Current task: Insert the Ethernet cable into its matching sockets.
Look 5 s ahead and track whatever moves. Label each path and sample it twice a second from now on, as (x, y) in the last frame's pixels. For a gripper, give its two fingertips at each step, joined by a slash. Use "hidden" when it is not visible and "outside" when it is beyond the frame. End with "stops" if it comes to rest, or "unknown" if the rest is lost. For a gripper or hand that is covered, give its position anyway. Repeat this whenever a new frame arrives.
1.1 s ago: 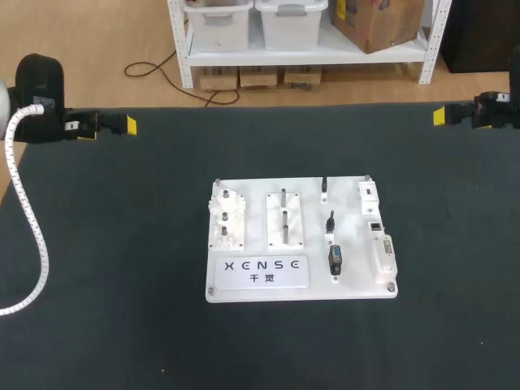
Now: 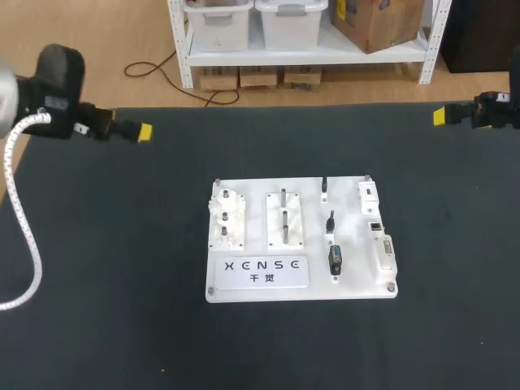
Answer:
robot's left gripper: (112, 119)/(146, 133) (163, 151)/(181, 185) (221, 171)/(217, 217) (236, 183)/(234, 229) (241, 191)/(243, 235) stops
robot's right gripper: (437, 121)/(473, 123) (437, 121)/(473, 123) (437, 121)/(473, 123) (437, 121)/(473, 123) (437, 121)/(473, 123) (437, 121)/(473, 123) (392, 125)/(431, 127) (336, 155)/(385, 156) (321, 204)/(373, 200) (310, 220)/(360, 215) (310, 224)/(354, 219)

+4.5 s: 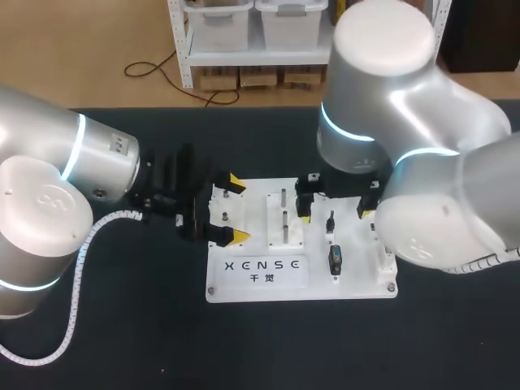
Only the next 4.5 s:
black Ethernet plug: (330, 223) (331, 220) (333, 217) (334, 214) (359, 209) (375, 210) (377, 215) (378, 218) stops
robot's right gripper: (310, 220)/(360, 215) (310, 224)/(354, 219) (328, 225)/(335, 224) (330, 216)/(337, 215) (357, 207)/(365, 206) (370, 212)/(377, 211) (374, 217)/(381, 216) (376, 218)/(383, 218) (374, 222)/(382, 221) (374, 223)/(381, 222)

